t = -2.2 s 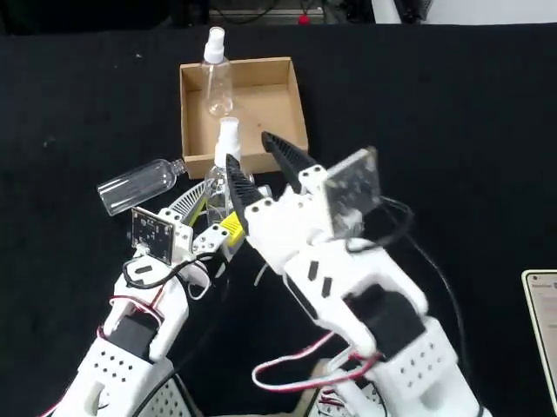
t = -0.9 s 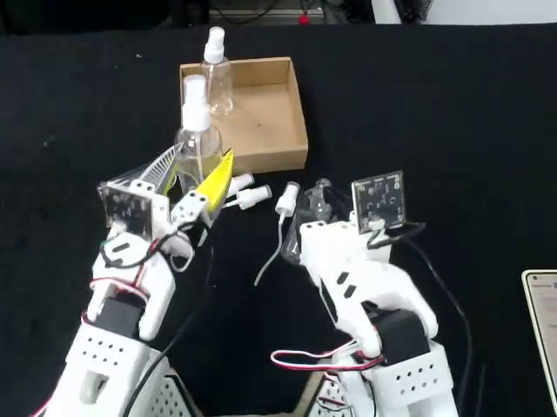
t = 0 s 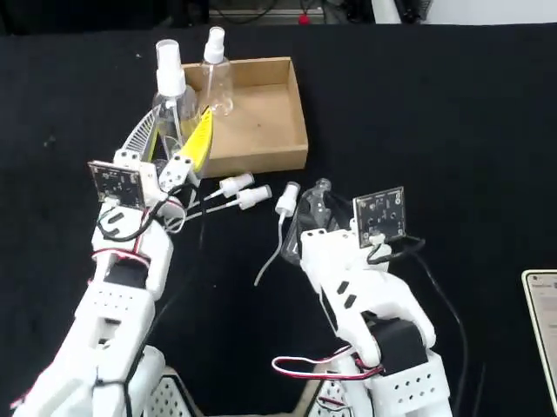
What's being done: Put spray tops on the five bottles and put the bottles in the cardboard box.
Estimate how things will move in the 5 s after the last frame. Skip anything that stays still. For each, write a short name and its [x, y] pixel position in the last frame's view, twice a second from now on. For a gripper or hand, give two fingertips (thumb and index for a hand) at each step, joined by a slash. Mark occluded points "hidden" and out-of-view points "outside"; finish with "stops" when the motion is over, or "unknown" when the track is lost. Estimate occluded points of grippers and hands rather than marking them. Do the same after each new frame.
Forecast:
clear bottle with white spray top: [175, 107] [178, 83] [175, 75] [168, 69] [173, 71] [182, 83] [189, 92] [189, 87] [189, 83] [186, 71] [191, 66]
left gripper: [160, 106]/[210, 108] [163, 82]/[210, 82] [160, 72]/[205, 70] [157, 70]/[198, 64] [164, 74]/[202, 68] [172, 84]/[210, 80] [178, 92]/[217, 88] [179, 86]/[217, 83] [180, 80]/[217, 78] [177, 71]/[216, 69] [182, 70]/[222, 67]
hand on the left: outside outside outside [162, 410]/[163, 383] [181, 404]/[181, 378] [191, 411]/[193, 393] [198, 415]/[202, 404] [195, 415]/[200, 399] [192, 415]/[198, 394] outside [193, 415]/[201, 414]

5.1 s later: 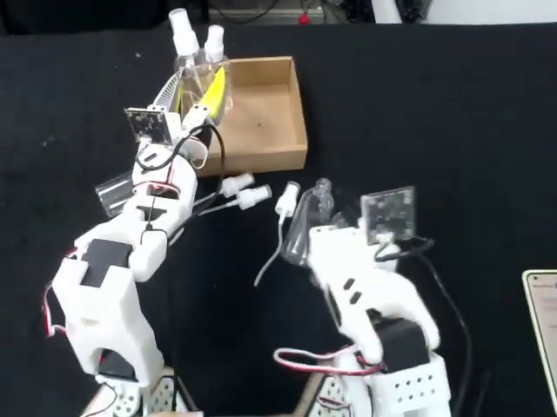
clear bottle with white spray top: [191, 65] [191, 69] [190, 78] [185, 84] [182, 84] [183, 87] [182, 90] [182, 94] [182, 94] [179, 96] [176, 92]
cardboard box: [243, 116] [243, 116] [243, 116] [243, 116] [243, 116] [242, 116] [240, 117] [239, 117] [234, 117] [226, 119] [220, 118]
clear bottle with white spray top: [217, 74] [217, 74] [217, 74] [217, 74] [216, 74] [215, 73] [215, 74] [216, 75] [210, 75] [202, 77] [198, 75]
clear bottle without top: [138, 186] [138, 186] [138, 186] [138, 186] [138, 186] [138, 186] [135, 188] [135, 188] [130, 190] [123, 193] [117, 194]
left gripper: [183, 70]/[223, 67] [182, 74]/[222, 72] [179, 84]/[219, 81] [174, 90]/[214, 87] [172, 91]/[211, 88] [174, 96]/[213, 94] [173, 99]/[211, 96] [172, 102]/[211, 99] [171, 103]/[210, 100] [169, 104]/[209, 101] [166, 98]/[207, 95]
right gripper: [313, 195]/[338, 189] [342, 136]/[369, 135] [331, 91]/[355, 91] [316, 86]/[339, 88] [303, 96]/[325, 97] [296, 111]/[316, 111] [290, 121]/[308, 120] [302, 122]/[321, 123] [295, 121]/[315, 120] [289, 122]/[309, 120] [281, 123]/[301, 121]
hand on the right: outside outside outside [326, 415]/[306, 406] [313, 415]/[294, 414] outside outside outside outside outside outside

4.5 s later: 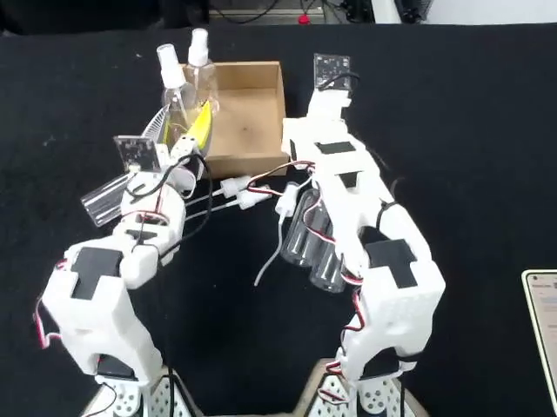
clear bottle with white spray top: [179, 96] [176, 92] [180, 77] [194, 87] [202, 91] [202, 85] [204, 81] [205, 82] stops
left gripper: [169, 104]/[209, 101] [166, 98]/[207, 95] [171, 87]/[211, 83] [181, 91]/[222, 90] [188, 91]/[228, 91] [189, 85]/[228, 85] [191, 83]/[229, 83] [191, 84]/[230, 83] stops
right gripper: [289, 122]/[309, 120] [281, 123]/[301, 121] [289, 116]/[309, 114] [312, 120]/[333, 120] [328, 135]/[349, 137] [330, 154]/[351, 159] stops

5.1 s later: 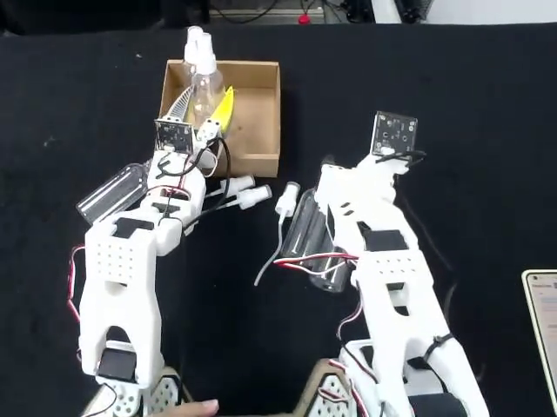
clear bottle with white spray top: [207, 84] [206, 86] [209, 86] [210, 89] [208, 90] [200, 84] [183, 99] [166, 135] [167, 153] [168, 172] [171, 176]
left gripper: [193, 86]/[232, 87] [192, 86]/[232, 87] [193, 86]/[234, 87] [193, 89]/[234, 90] [193, 88]/[233, 90] [184, 80]/[227, 82] [166, 95]/[212, 95] [150, 132]/[197, 131] [152, 153]/[197, 151] [155, 174]/[197, 171] [158, 179]/[199, 176]
hand on the left: [211, 415]/[217, 405] [212, 415]/[218, 408] [209, 415]/[215, 409] [202, 415]/[207, 408] [199, 415]/[205, 402] outside outside outside outside outside outside

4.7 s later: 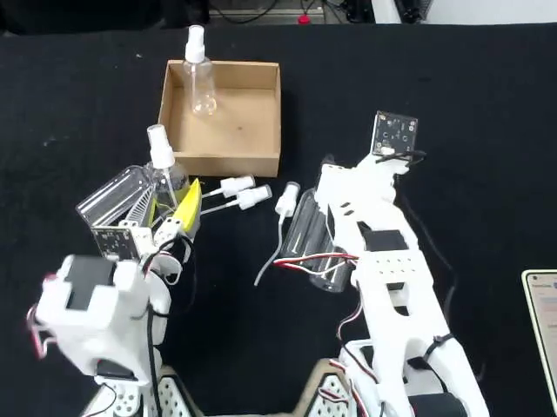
clear bottle with white spray top: [168, 179] [172, 174] [177, 172] [181, 178] [185, 176] [187, 174] [186, 174] [187, 175] [185, 177] [186, 176] [188, 170]
left gripper: [156, 182]/[198, 179] [159, 177]/[200, 173] [163, 173]/[203, 171] [167, 178]/[210, 179] [170, 178]/[213, 177] [171, 177]/[214, 176] [171, 177]/[214, 176] [171, 178]/[214, 178] [169, 180]/[211, 180] [169, 181]/[212, 182] [171, 185]/[214, 189]

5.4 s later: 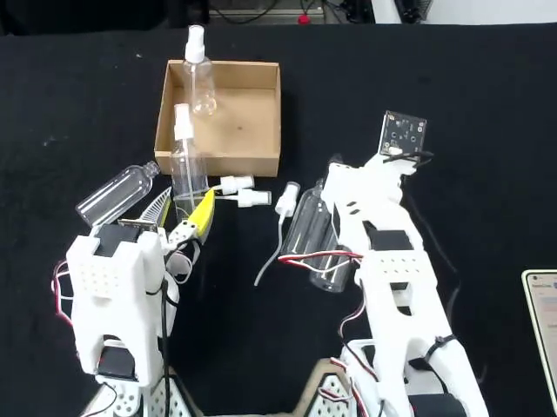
clear bottle with white spray top: [188, 168] [190, 170] [191, 175] [192, 181] [193, 182] [194, 184] [193, 185] [191, 186] [189, 188] stops
left gripper: [171, 186]/[213, 189] [171, 182]/[223, 187] [170, 173]/[218, 176] [170, 164]/[213, 165] [162, 154]/[207, 155] [153, 144]/[200, 144] [150, 143]/[198, 143] [156, 156]/[205, 158] [161, 169]/[211, 172] stops

